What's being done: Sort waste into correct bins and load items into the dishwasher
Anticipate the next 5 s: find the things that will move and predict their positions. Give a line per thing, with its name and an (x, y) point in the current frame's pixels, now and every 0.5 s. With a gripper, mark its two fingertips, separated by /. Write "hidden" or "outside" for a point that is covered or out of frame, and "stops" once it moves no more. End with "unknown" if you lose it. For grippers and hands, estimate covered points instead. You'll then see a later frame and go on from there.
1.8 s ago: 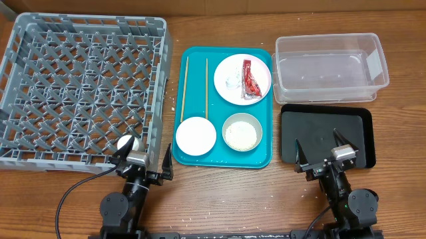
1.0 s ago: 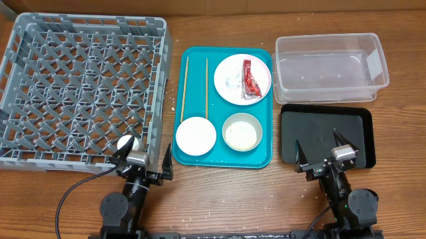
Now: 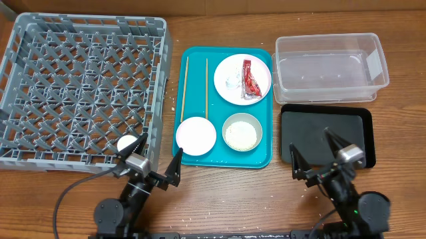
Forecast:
crumpled white tissue: (233, 79) (233, 79) (233, 79) hidden hidden hidden (265, 56) (293, 79) (294, 79) (294, 79) hidden
red wrapper: (250, 80) (250, 80) (250, 80) hidden hidden hidden (250, 80) (250, 80) hidden (249, 80) (250, 45)
robot's left gripper: (148, 134)/(181, 148) (154, 99)/(186, 111) (172, 78)/(198, 98) (125, 77)/(171, 102) (126, 81)/(170, 101) (137, 122)/(175, 135) (139, 133)/(176, 144) stops
robot's right gripper: (295, 143)/(328, 130) (295, 106)/(327, 98) (241, 88)/(265, 84) (219, 76)/(242, 72) (222, 82)/(239, 82) (230, 80)/(230, 80) (288, 51)/(288, 51) (269, 64)/(287, 66) (237, 88)/(256, 85) (242, 96)/(252, 94) (247, 75)/(247, 75)

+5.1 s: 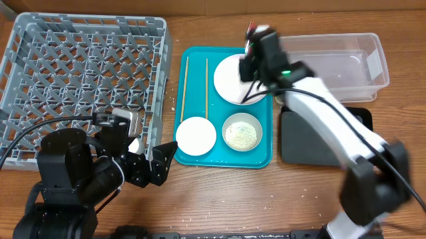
red wrapper: (250, 36) hidden hidden (315, 72) (315, 72) (315, 72) hidden (315, 72) stops
pale grey bowl: (242, 132) (242, 132) (242, 132) (242, 132) (246, 129) (250, 126) (297, 119) (320, 126) (326, 119) (324, 119) (315, 122)
white rice: (241, 135) (241, 135) (241, 135) (242, 135) (246, 133) (250, 131) (300, 122) hidden (336, 145) (333, 145) (333, 144)
robot's right gripper: (253, 59)/(253, 59) (291, 77)/(305, 78) (230, 119)/(248, 114) (222, 130)/(235, 126) (226, 133)/(229, 133) (232, 126)/(232, 126) (283, 110)/(283, 110) (316, 118)/(316, 118) (323, 114)/(323, 114) (323, 112)/(323, 112) (312, 113)/(312, 113)

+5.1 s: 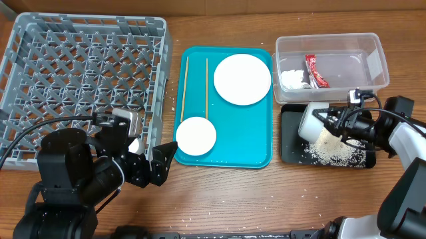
pale grey bowl: (313, 122) (278, 117) hidden (238, 131) stops
robot's left gripper: (139, 133)/(176, 144) (139, 133)/(176, 144) (139, 133)/(176, 144) (139, 133)/(176, 144) (145, 129)/(180, 137) (151, 125)/(184, 135) (158, 121)/(191, 145) stops
robot's right gripper: (311, 115)/(311, 115) (262, 120)/(262, 120) (225, 136)/(241, 129) (215, 123)/(235, 114) (214, 118)/(234, 108) (219, 111)/(243, 100) (240, 79)/(275, 72) (280, 103)/(317, 88) (291, 134)/(329, 120) (308, 101)/(352, 93) (314, 127)/(352, 126)

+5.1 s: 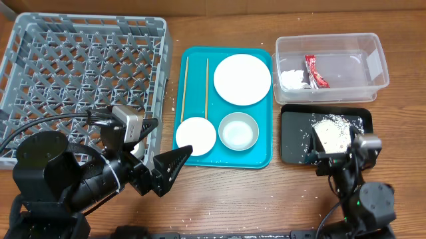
wooden chopstick: (206, 89) (206, 89) (206, 89) (206, 89) (206, 89) (206, 89) (206, 89) (192, 88) (172, 86) (152, 84) hidden
robot's left gripper: (158, 122)/(191, 147) (158, 122)/(191, 147) (158, 122)/(191, 147) (157, 114)/(190, 140) (177, 97)/(211, 101) (192, 89)/(211, 89) (208, 102)/(209, 102) (195, 70)/(195, 70) (137, 80)/(137, 80) (148, 90)/(149, 91) (148, 83)/(160, 81)
robot's right gripper: (314, 130)/(352, 129) (308, 134)/(342, 133) stops

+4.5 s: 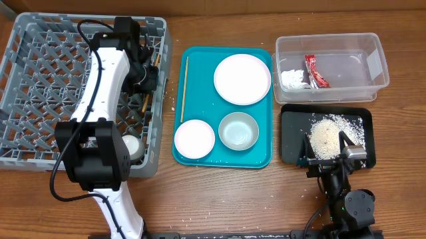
pale grey bowl: (238, 131) (238, 131) (238, 131) (238, 131) (238, 131) (238, 131) (238, 131) (238, 131) (238, 131) (238, 133) (203, 115)
wooden chopstick: (151, 84) hidden hidden hidden (146, 94) stops
wooden chopstick: (184, 89) (184, 89) (186, 89) (187, 89) (161, 74) (145, 77) (146, 95) stops
robot's left gripper: (148, 91)/(150, 91) (150, 81)/(163, 80) (184, 94)/(194, 94) (187, 103)/(188, 103) (161, 72)/(161, 72) (139, 95)/(147, 95) (157, 92)/(160, 92) (213, 116)/(228, 118) (212, 119)/(225, 122) (222, 133)/(222, 133) (162, 90)/(162, 90)

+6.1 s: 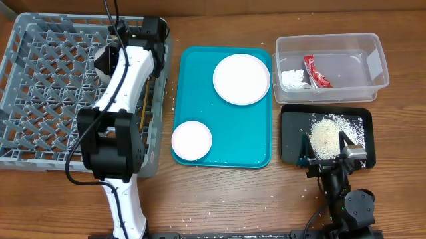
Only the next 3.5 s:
pale grey bowl: (106, 64) (120, 71) (135, 80) (141, 88) (142, 89) (142, 89) hidden hidden
small pinkish-white dish: (192, 141) (192, 141) (192, 141) (192, 141) (192, 141) (199, 140) (173, 122) (121, 92)
robot's left gripper: (96, 66)/(97, 66) (118, 66)/(120, 67) (134, 81)/(148, 86) (173, 100)/(202, 100) (168, 135)/(191, 132) (176, 142)/(193, 140) (194, 146)/(194, 146) (110, 107)/(111, 107)

